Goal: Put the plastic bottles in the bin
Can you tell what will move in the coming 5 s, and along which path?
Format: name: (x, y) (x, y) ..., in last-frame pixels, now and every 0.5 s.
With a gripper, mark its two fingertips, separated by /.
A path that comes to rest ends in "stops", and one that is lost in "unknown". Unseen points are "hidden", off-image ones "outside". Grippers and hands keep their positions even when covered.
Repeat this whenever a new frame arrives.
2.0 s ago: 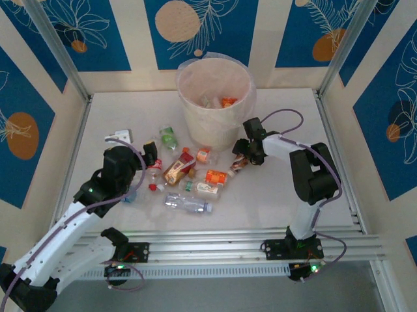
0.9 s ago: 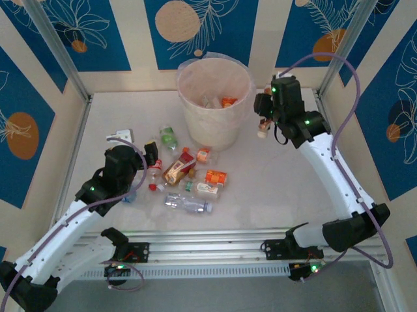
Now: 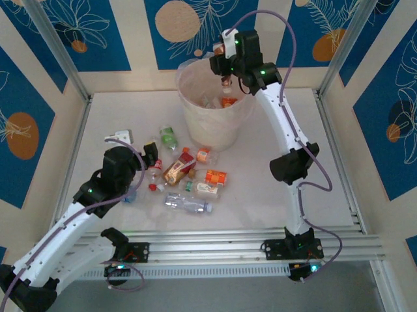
brown-labelled bottle: (223, 67) (223, 83) (224, 89) (224, 95) (225, 99) hidden (226, 100) stops
robot's left gripper: (124, 147)/(150, 144) (123, 148)/(150, 145) (123, 148)/(150, 145) (123, 148)/(149, 144) (122, 148)/(149, 145) (121, 148)/(148, 145) (118, 151)/(144, 145) (95, 161)/(121, 147) (86, 164)/(112, 148) (80, 166)/(105, 150) (79, 166)/(105, 150)
robot's right gripper: (214, 60)/(226, 56) (214, 79)/(225, 74) (216, 86)/(227, 80) (216, 91)/(231, 82) (212, 88)/(232, 75) (219, 65)/(245, 53) (211, 130)/(235, 114) (197, 186)/(212, 169) (185, 201)/(196, 184) (182, 207)/(192, 191) (181, 209)/(190, 194)

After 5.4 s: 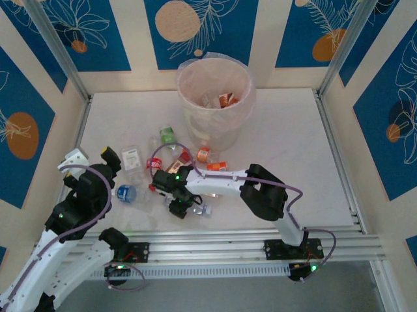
clear bottle with white cap: (188, 205) (187, 206) (184, 207) (185, 197) (202, 136) (213, 98) (214, 93) (215, 89) (214, 94) (214, 99) (214, 99)
robot's left gripper: (79, 166)/(105, 150) (79, 166)/(105, 150) (79, 166)/(104, 150) (79, 166)/(105, 150) (85, 164)/(110, 148) (93, 161)/(119, 147) (95, 160)/(122, 147) (97, 159)/(124, 148) (99, 158)/(125, 147) (104, 157)/(131, 147) (109, 164)/(135, 154)
robot's right gripper: (182, 212)/(190, 197) (183, 213)/(190, 199) (183, 214)/(188, 202) (181, 200)/(187, 190) (194, 149)/(202, 139) (202, 69)/(214, 61) (204, 69)/(215, 64) (206, 82)/(216, 78) (204, 96)/(218, 89) (201, 95)/(221, 84) (210, 84)/(234, 74)

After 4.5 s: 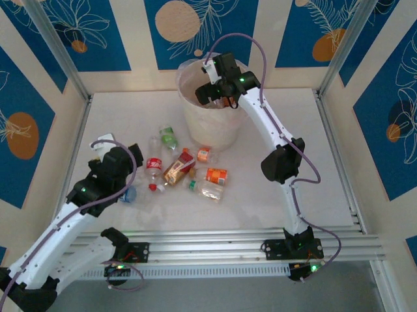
blue-labelled bottle: (133, 194) (133, 194) (133, 194) (133, 194) (133, 195) (132, 196) (131, 192) (133, 163) (136, 135) (175, 62) (196, 68)
robot's left gripper: (104, 157)/(131, 147) (109, 165)/(135, 154) (110, 192)/(127, 172) (117, 198)/(131, 177) (120, 201)/(133, 181) (123, 204)/(133, 187) (125, 202)/(132, 189) (115, 187)/(122, 175) (134, 135)/(145, 127) (177, 63)/(190, 60) (204, 60)/(215, 64)
robot's right gripper: (201, 95)/(221, 84) (210, 84)/(234, 74) (222, 102)/(247, 95) (217, 109)/(243, 103) (217, 111)/(242, 105) (217, 111)/(242, 105) (217, 111)/(243, 105) (221, 114)/(247, 108) (232, 120)/(260, 117) (238, 130)/(265, 129) (242, 136)/(269, 137)

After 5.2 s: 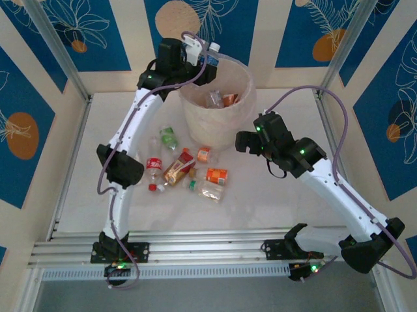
blue-labelled bottle: (205, 70) (207, 80) (207, 85) (201, 91) stops
robot's left gripper: (206, 65)/(217, 70) (208, 74)/(219, 81) (206, 76)/(222, 86) (203, 64)/(222, 76) (153, 58)/(182, 65) (105, 121)/(134, 114) (88, 142)/(115, 128) (87, 146)/(114, 132) stops
robot's right gripper: (242, 138)/(269, 140) (242, 147)/(269, 149) (236, 159)/(262, 158) (227, 166)/(252, 162) (215, 185)/(234, 175) (205, 194)/(220, 183) (200, 193)/(214, 181) (200, 193)/(214, 181) (200, 197)/(213, 184) (199, 201)/(211, 188) (200, 200)/(209, 191)

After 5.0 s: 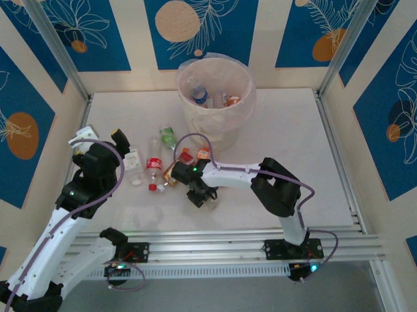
clear bottle with white cap: (220, 100) (220, 100) (220, 100) (220, 100) (218, 100) (213, 100) (210, 99) stops
clear bottle with green neck band: (202, 194) (207, 179) (214, 96) (216, 59) (221, 72) (222, 82) (223, 90) (225, 97) stops
robot's left gripper: (88, 147)/(114, 133) (90, 147)/(116, 133) (93, 146)/(119, 133) (96, 146)/(122, 133) (97, 146)/(124, 133) (97, 146)/(124, 134) (93, 148)/(121, 136) (92, 146)/(120, 135) (99, 143)/(127, 135) (108, 144)/(136, 138) (119, 149)/(145, 144)
robot's right gripper: (200, 200)/(209, 191) (202, 184)/(212, 175) (213, 107)/(226, 98) (212, 69)/(224, 62) (217, 79)/(229, 73) (221, 87)/(233, 80) (218, 90)/(236, 79) (211, 89)/(232, 75) (210, 88)/(235, 73) (218, 136)/(244, 124) (218, 177)/(239, 164)

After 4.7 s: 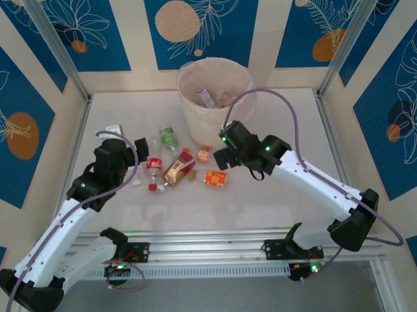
orange-labelled bottle with gold cap: (209, 177) (209, 177) (209, 177) (209, 179) (208, 181) (207, 181) (210, 166) (217, 139) (228, 78) (222, 69) (218, 78)
robot's left gripper: (112, 146)/(140, 140) (121, 148)/(147, 144) (122, 149)/(148, 144) stops
robot's right gripper: (223, 156)/(247, 144) (213, 182)/(232, 168) (208, 185)/(224, 169) (206, 187)/(219, 171) (207, 193)/(219, 181) (208, 194)/(216, 185) (214, 194)/(223, 186) (215, 156)/(227, 147) (224, 84)/(239, 79) (212, 78)/(225, 75) (212, 88)/(225, 83)

